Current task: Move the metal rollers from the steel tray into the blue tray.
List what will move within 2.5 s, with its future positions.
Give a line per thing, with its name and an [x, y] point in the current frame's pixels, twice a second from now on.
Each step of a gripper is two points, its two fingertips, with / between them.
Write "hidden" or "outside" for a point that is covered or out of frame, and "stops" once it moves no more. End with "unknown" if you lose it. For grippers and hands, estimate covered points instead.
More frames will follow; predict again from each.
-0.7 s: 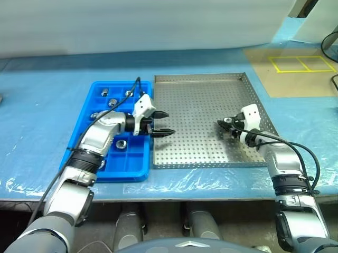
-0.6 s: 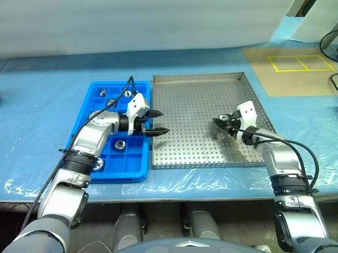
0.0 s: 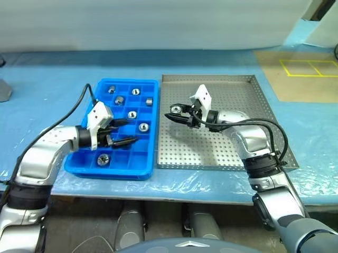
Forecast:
metal roller: [176, 110] [159, 128] [156, 141] [154, 149] [150, 155] [145, 158]
left gripper: [138, 139]/[130, 122] [126, 158]/[114, 142] [124, 157]/[112, 140] [133, 148]/[121, 133] [147, 136]/[136, 121] [160, 124]/[149, 111]
right gripper: [164, 114]/[170, 106] [150, 135]/[153, 125] [147, 150]/[149, 139] [156, 145]/[160, 135] [169, 131]/[178, 121] [183, 121]/[195, 112]

